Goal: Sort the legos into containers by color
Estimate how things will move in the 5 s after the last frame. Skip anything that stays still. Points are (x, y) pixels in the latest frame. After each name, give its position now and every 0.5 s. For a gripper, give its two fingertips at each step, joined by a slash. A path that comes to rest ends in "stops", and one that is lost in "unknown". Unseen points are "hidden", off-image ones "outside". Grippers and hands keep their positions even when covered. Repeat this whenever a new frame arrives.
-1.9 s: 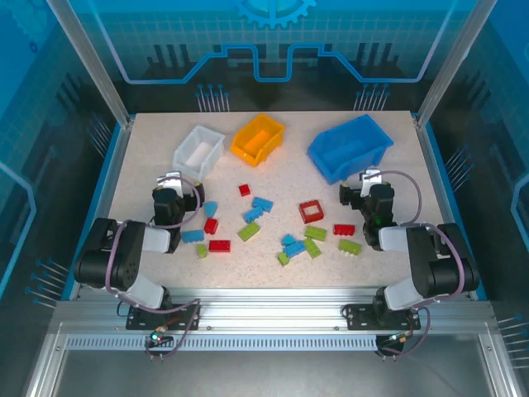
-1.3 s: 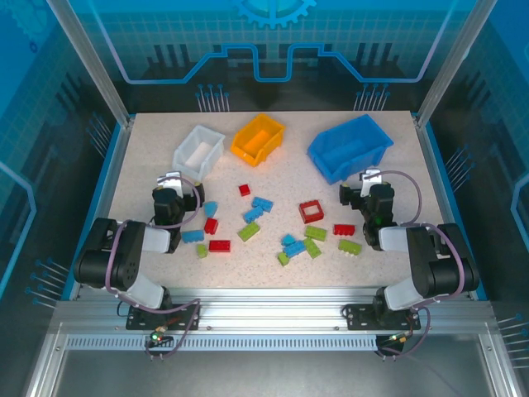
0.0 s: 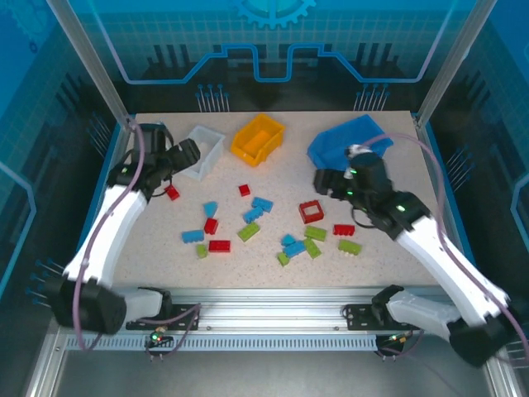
white plastic bin: (199, 152) (199, 152) (205, 154) (210, 155) (216, 159) (224, 170) (226, 168) stops
yellow plastic bin: (258, 140) (258, 140) (263, 142) (267, 145) (273, 147) (280, 148) (279, 151) (273, 162) stops
small square red lego brick: (245, 190) (245, 190) (245, 190) (245, 190) (245, 192) (245, 203) (246, 209) (246, 209) (246, 209) (246, 209) hidden
robot's left gripper: (168, 161)/(192, 150) (191, 157)/(208, 152) (197, 158)/(213, 155) (213, 159)/(217, 158) (236, 158)/(238, 157) (245, 172)/(247, 171) (240, 161)/(241, 161) (241, 162)/(242, 162) (238, 163)/(246, 160) (242, 170)/(261, 165) (243, 198)/(261, 197)
robot's right gripper: (321, 174)/(347, 177) (263, 154)/(283, 160) (259, 146)/(273, 153) (275, 153)/(278, 154) (289, 153)/(293, 153) (302, 154)/(306, 155) (293, 156)/(297, 156) (287, 166)/(291, 166) (286, 168)/(296, 168) (344, 152)/(363, 162) (349, 160)/(361, 168)

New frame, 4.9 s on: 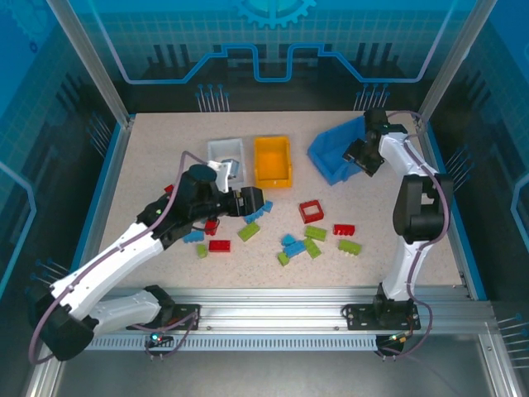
large blue plastic bin: (350, 148) (339, 153) (328, 157) (322, 156) stops
red lego window frame: (311, 211) (311, 211) (311, 211) (311, 211) (310, 210) (309, 210) (307, 210) (307, 210) (311, 207) (318, 178) (320, 173)
robot's left gripper: (246, 197)/(264, 196) (241, 199)/(259, 198) (242, 199)/(259, 199) (249, 210)/(266, 210) (273, 233)/(290, 238) (273, 233)/(290, 238) (272, 233)/(290, 237) (258, 231)/(279, 236) (252, 233)/(273, 237) (267, 219)/(290, 225) (259, 212)/(283, 215)
robot's right gripper: (348, 160)/(362, 170) (356, 163)/(359, 164) (344, 158)/(348, 158) (338, 158)/(354, 157) (322, 203)/(331, 202) (317, 204)/(324, 204) (312, 203)/(321, 202) (312, 205)/(321, 204) (316, 206)/(318, 206) (330, 173)/(331, 173) (325, 175)/(329, 175)

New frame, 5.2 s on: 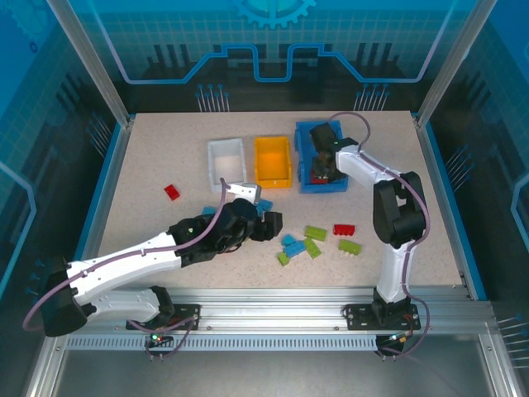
long green lego brick: hidden (249, 231) hidden hidden hidden hidden (231, 174) (233, 176) hidden (233, 176) (233, 176)
robot's left gripper: (254, 213)/(278, 216) (225, 217)/(249, 216) (231, 230)/(253, 236) (240, 230)/(255, 236) (247, 225)/(255, 228) (227, 172)/(236, 171) (221, 176)/(232, 174) (220, 165)/(236, 161) (216, 203)/(235, 199) (219, 218)/(236, 214) (220, 220)/(235, 215)
robot's right gripper: (323, 173)/(331, 173) (319, 159)/(333, 159) (289, 244)/(307, 238) (292, 243)/(311, 240) (295, 233)/(314, 230) (275, 203)/(295, 200) (269, 195)/(289, 192) (274, 198)/(294, 198) (265, 214)/(286, 214) (274, 236)/(293, 225) (282, 243)/(294, 235)

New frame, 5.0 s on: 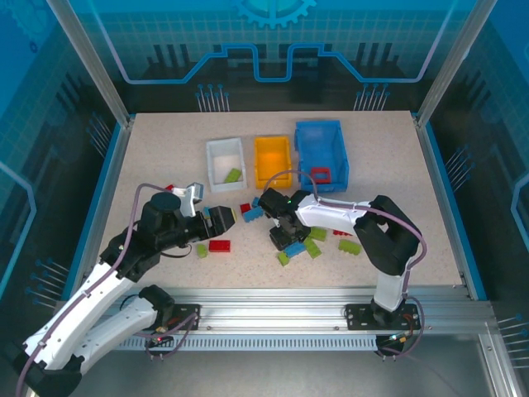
robot's left gripper: (220, 220)/(235, 215) (218, 219)/(234, 213) (216, 210)/(234, 203) (210, 214)/(229, 207) (193, 238)/(213, 230) (191, 250)/(207, 242) (194, 252)/(206, 246) (196, 243)/(201, 241) (220, 172)/(225, 170) (222, 170)/(227, 169) (213, 169)/(231, 166)
robot's right gripper: (282, 243)/(294, 235) (280, 225)/(288, 221) (268, 168)/(277, 166) (266, 173)/(281, 169) (252, 175)/(271, 167) (236, 260)/(252, 246) (234, 256)/(250, 243) (240, 246)/(256, 234) (256, 199)/(276, 194) (257, 197)/(277, 193) (246, 206)/(266, 199)

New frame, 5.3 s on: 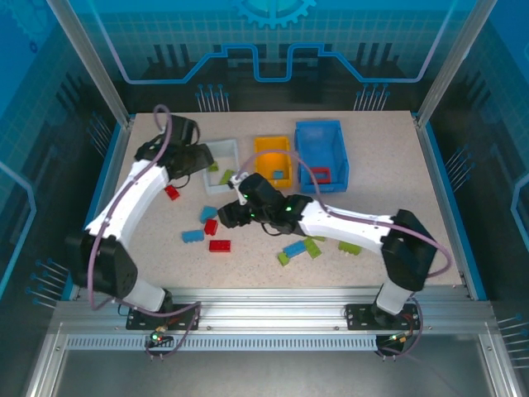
red lego brick: (172, 192) (172, 192) (172, 192) (181, 196) (193, 203) (195, 204) hidden hidden hidden hidden hidden
robot's left gripper: (187, 167)/(205, 159) (146, 194)/(160, 180) (152, 187)/(158, 180) (161, 195)/(167, 189) (181, 208)/(186, 202) (150, 195)/(160, 183) (148, 200)/(158, 187) (148, 199)/(158, 186) (167, 184)/(178, 173) (252, 189)/(267, 186) (277, 202)/(293, 203)
robot's right gripper: (222, 211)/(241, 201) (185, 214)/(201, 203) (191, 218)/(206, 207) (194, 220)/(209, 209) (193, 218)/(209, 207) (193, 213)/(208, 200) (190, 210)/(205, 197) (194, 205)/(201, 199) (199, 196)/(206, 190) (313, 141)/(322, 142) (317, 150)/(325, 151)

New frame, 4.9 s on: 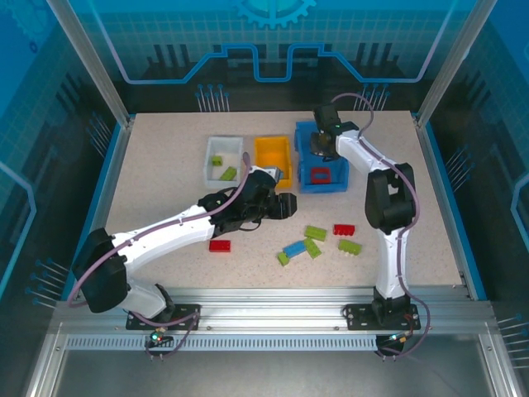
long blue lego brick: hidden hidden hidden hidden (253, 214) hidden hidden hidden hidden hidden (260, 172)
robot's left gripper: (277, 202)/(293, 202) (268, 207)/(286, 208) (273, 224)/(291, 231) (244, 213)/(265, 218) (230, 211)/(249, 214) (240, 215)/(257, 219) (255, 219)/(265, 222) (259, 212)/(265, 213) (270, 161)/(276, 162) (263, 169)/(280, 170) (284, 191)/(303, 195)
robot's right gripper: (317, 148)/(325, 150) (313, 149)/(327, 151) (320, 168)/(338, 170) (319, 229)/(339, 229) (308, 233)/(330, 231) (307, 232)/(328, 230) (307, 233)/(328, 232) (307, 230)/(328, 228) (309, 212)/(329, 211) (321, 210)/(343, 213) (346, 219)/(360, 232)

